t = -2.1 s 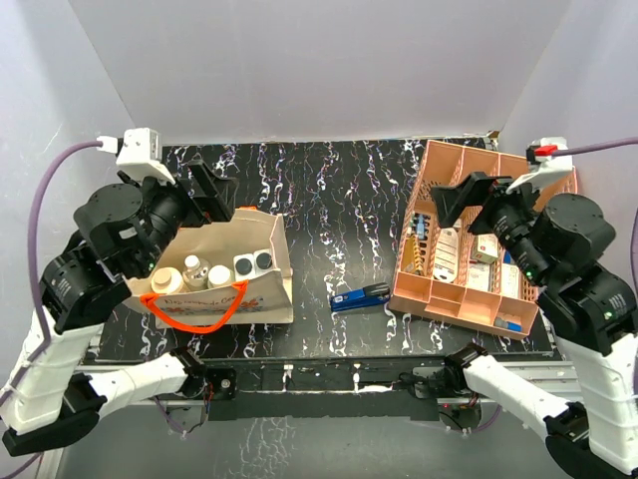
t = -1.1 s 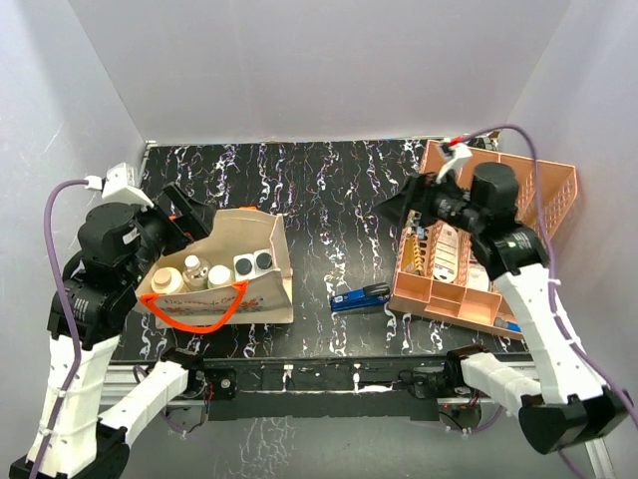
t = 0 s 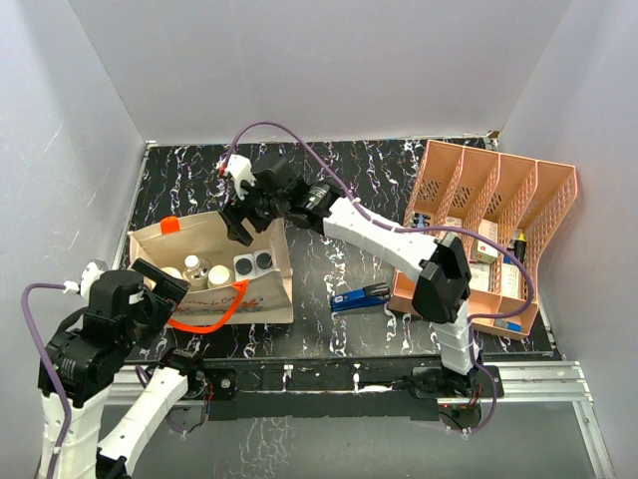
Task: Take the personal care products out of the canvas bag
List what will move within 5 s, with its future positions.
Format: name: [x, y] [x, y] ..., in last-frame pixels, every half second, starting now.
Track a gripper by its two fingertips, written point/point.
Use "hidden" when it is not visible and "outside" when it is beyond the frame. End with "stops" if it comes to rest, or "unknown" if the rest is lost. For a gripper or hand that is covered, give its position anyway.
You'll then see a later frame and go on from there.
canvas bag with orange handles: [216, 268] [228, 271] [253, 266] [262, 263] [257, 263] [251, 262] [245, 266] stops
white bottle with black cap: [265, 269] [269, 272] [277, 285] [278, 291] stops
white bottle with black cap: [246, 273] [249, 272] [265, 276] [267, 277] stops
green bottle with white cap: [222, 279] [226, 277] [246, 270] stops
clear bottle with white cap: [198, 275] hidden [237, 250] [250, 244] stops
beige bottle with wide cap: [170, 284] hidden hidden [229, 236] stops
robot's left gripper: [161, 317]/[185, 281] [192, 275]/[205, 260] [219, 232]/[222, 230] [224, 227]/[227, 225] [222, 264]/[244, 253] [231, 298]/[248, 285] [237, 323]/[250, 311] [238, 333]/[251, 321] [237, 334]/[252, 322] [234, 328]/[259, 310] [247, 333]/[266, 319]
robot's right gripper: [230, 235]/[248, 211] [255, 223]/[258, 220] [289, 238]/[293, 235] [290, 243]/[297, 238] [284, 241]/[305, 224] [266, 262]/[276, 251] [274, 314]/[279, 302] [276, 321]/[284, 309] [257, 291]/[279, 269] [269, 297]/[284, 282] [280, 316]/[291, 302]

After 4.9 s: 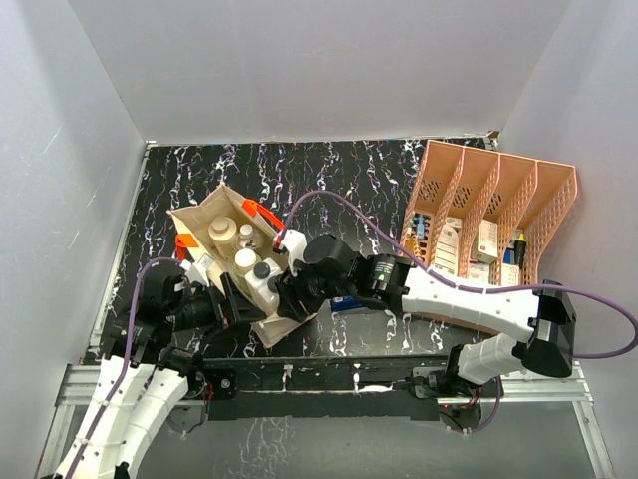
white bottle with black cap: [277, 292] [277, 292] [277, 292] [277, 292] [277, 292] [277, 292] [273, 288] [273, 281] [296, 235] [319, 195] [341, 187]
robot's left gripper: [245, 329]/[265, 315] [252, 337]/[267, 326] [251, 338]/[266, 328] [251, 337]/[266, 327] [251, 337]/[267, 327] [251, 336]/[266, 325] [249, 334]/[265, 323] [247, 333]/[264, 323] stops
robot's right gripper: [278, 313]/[289, 298] [279, 313]/[296, 295] [254, 294]/[284, 269] [262, 300]/[292, 274] [264, 304]/[291, 280] [266, 303]/[290, 282] [262, 295]/[289, 275] [266, 277]/[295, 262] [295, 226]/[321, 227] [321, 169]/[340, 178] [335, 182]/[363, 180]

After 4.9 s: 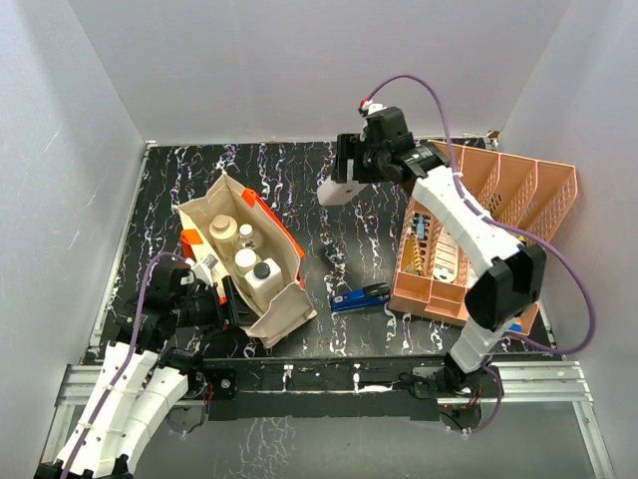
robot's right gripper: [333, 176]/[361, 175] [329, 185]/[355, 178] [327, 188]/[353, 181] [326, 176]/[359, 166] [332, 187]/[367, 180] [244, 257]/[272, 233] [243, 276]/[273, 253] [247, 282]/[278, 259] [253, 290]/[283, 268] [254, 290]/[279, 272] [252, 284]/[279, 266]

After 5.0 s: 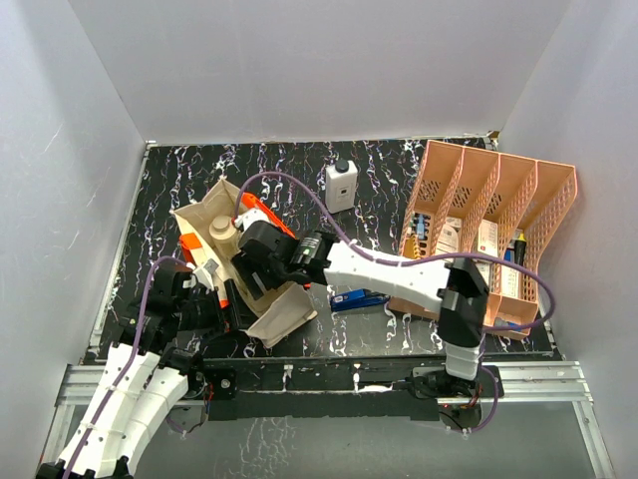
white bottle with black cap: [264, 282] [262, 272] [278, 243] [310, 206] [348, 207] [355, 213] [351, 208] [347, 203] stops
robot's right gripper: [253, 286]/[279, 267] [258, 267]/[287, 253] [283, 232]/[303, 236] [316, 196]/[324, 207] [355, 193]/[371, 202] [358, 217]/[384, 220] [337, 205]/[364, 200] [336, 201]/[362, 195] [334, 200]/[363, 193] [335, 190]/[369, 183] [316, 198]/[351, 189]

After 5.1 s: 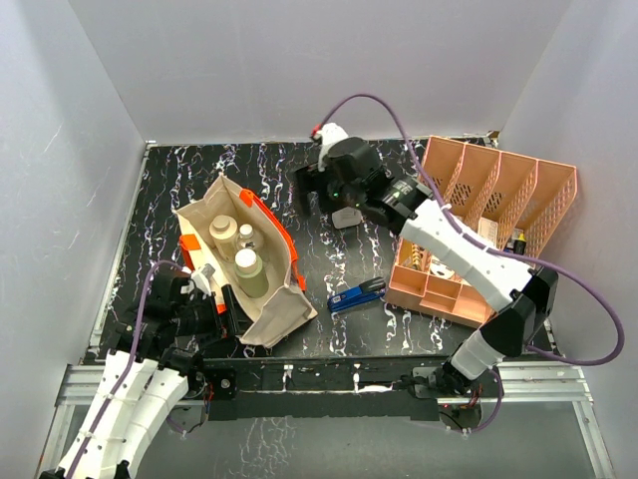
green bottle with white cap: [251, 273] [251, 273] [251, 273] [251, 273] [251, 273] [250, 272] [241, 260] [245, 244] [282, 202] [340, 229] [357, 239]
robot's right gripper: [293, 205]/[327, 192] [223, 261]/[249, 240] [234, 270]/[265, 246] [241, 283]/[271, 261] [245, 281]/[265, 265] [244, 281]/[266, 265] [238, 255]/[262, 244] [245, 237]/[267, 232] [286, 200]/[306, 200] [343, 226]/[371, 222] [349, 239]/[375, 234]

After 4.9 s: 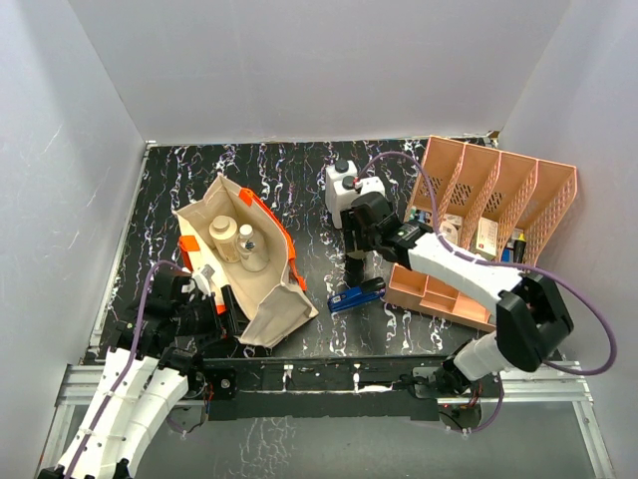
green bottle with white cap: [357, 239] [355, 234] [353, 227] stops
clear bottle with white cap: [252, 249] [252, 249] [252, 249] [252, 249] [252, 249] [252, 249] [252, 249] [252, 249] [251, 252] [244, 250] [241, 228]
robot's left gripper: [232, 341]/[256, 330] [230, 341]/[255, 330] [227, 339]/[254, 327] [215, 330]/[244, 315] [219, 337]/[245, 322] [222, 333]/[247, 319] [223, 325]/[248, 313] stops
robot's right gripper: [350, 238]/[376, 233] [347, 232]/[372, 227] [341, 228]/[371, 222] [332, 221]/[366, 213] [246, 206]/[282, 186] [220, 258]/[245, 236] [238, 248]/[266, 229] [241, 255]/[268, 237] [242, 256]/[265, 240] [235, 255]/[259, 240] [228, 226]/[254, 217]

